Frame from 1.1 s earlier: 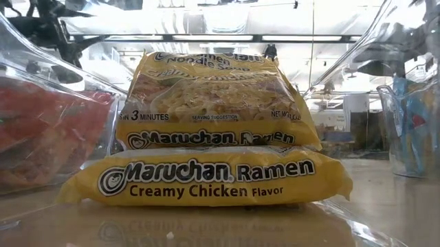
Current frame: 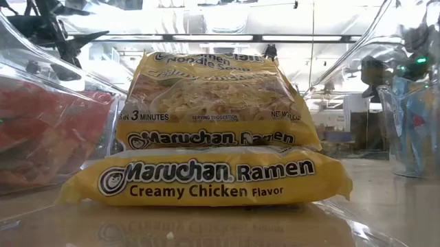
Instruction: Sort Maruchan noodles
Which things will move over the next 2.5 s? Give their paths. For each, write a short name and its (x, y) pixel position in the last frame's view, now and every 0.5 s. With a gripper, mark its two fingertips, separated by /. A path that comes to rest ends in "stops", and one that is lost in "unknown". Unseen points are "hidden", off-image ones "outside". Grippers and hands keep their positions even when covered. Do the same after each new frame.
robot's left gripper: (110, 31)/(103, 9) (112, 34)/(106, 12) (113, 36)/(107, 15) (114, 38)/(109, 17) stops

